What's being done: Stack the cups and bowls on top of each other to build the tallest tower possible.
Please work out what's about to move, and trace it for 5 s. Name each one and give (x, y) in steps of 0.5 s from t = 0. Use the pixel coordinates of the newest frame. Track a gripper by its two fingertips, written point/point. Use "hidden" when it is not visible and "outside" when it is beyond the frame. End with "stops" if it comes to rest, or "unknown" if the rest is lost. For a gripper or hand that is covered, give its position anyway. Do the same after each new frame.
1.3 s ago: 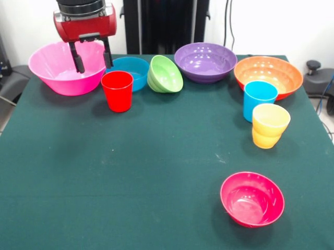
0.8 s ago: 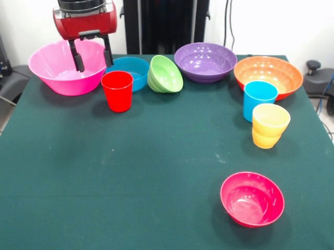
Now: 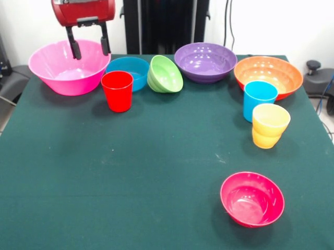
gripper: (106, 54)/(85, 57) (101, 49)/(80, 52) (107, 48)/(86, 51) (108, 48)/(87, 51) (108, 48)/(87, 52) (104, 54)/(84, 58) (107, 54)/(87, 58) (106, 48)/(87, 52) (106, 48)/(87, 51) (108, 47)/(90, 51) (112, 42)/(95, 46)

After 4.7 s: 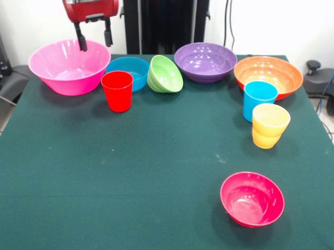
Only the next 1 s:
gripper: (110, 46)/(91, 50) (113, 41)/(96, 45) (118, 38)/(101, 42)

